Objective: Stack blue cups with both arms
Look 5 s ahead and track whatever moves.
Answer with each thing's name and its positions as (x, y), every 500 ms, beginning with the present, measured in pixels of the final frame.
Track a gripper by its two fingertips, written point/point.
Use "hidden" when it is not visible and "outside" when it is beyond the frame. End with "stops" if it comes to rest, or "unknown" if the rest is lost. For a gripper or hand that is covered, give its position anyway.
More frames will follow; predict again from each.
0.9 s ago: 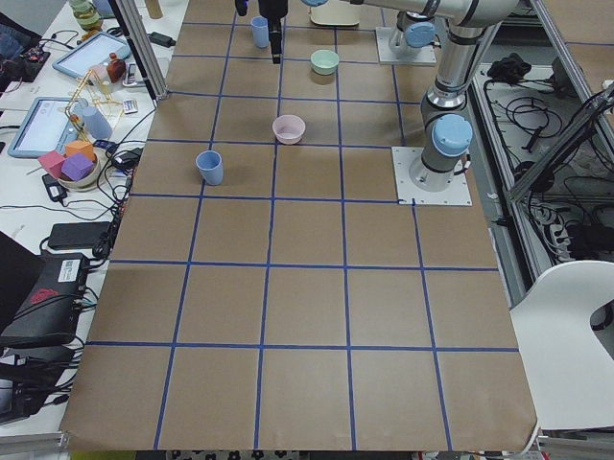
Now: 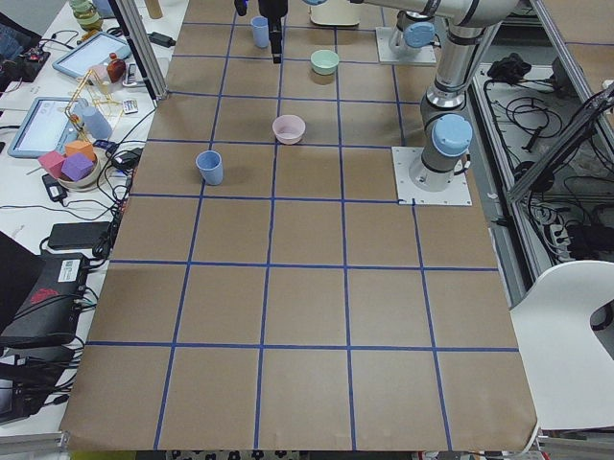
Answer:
blue cup: (210, 168) (210, 168) (210, 168) (211, 165) (222, 137) (232, 109) (245, 87) (263, 86) (274, 85) stops
right gripper: (276, 63)/(276, 59) (253, 99)/(253, 94) (230, 135)/(231, 130) (210, 164)/(211, 158) (221, 135)/(222, 130) (231, 106)/(232, 101) (244, 82)/(245, 78) (262, 81)/(263, 77) (275, 78)/(275, 74) (280, 69)/(279, 65) (280, 58)/(280, 54)

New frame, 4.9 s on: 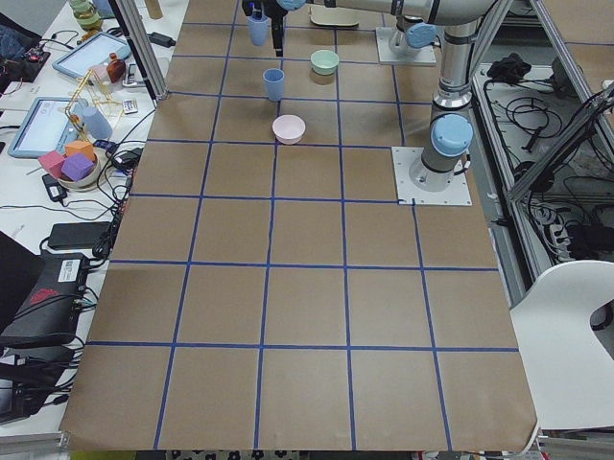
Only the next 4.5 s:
blue cup: (258, 31) (267, 43) (271, 51) (271, 56) (272, 64) (272, 71) stops
right gripper: (279, 57)/(279, 53) (282, 69)/(282, 65) (283, 75)/(283, 70) stops
left gripper: (257, 21)/(258, 17) (266, 33)/(267, 29) (271, 41)/(271, 38) (271, 47)/(271, 43) (272, 51)/(272, 46) (272, 55)/(272, 49) (273, 52)/(272, 45) (275, 40)/(274, 34) (277, 33)/(277, 27) (279, 32)/(279, 26)

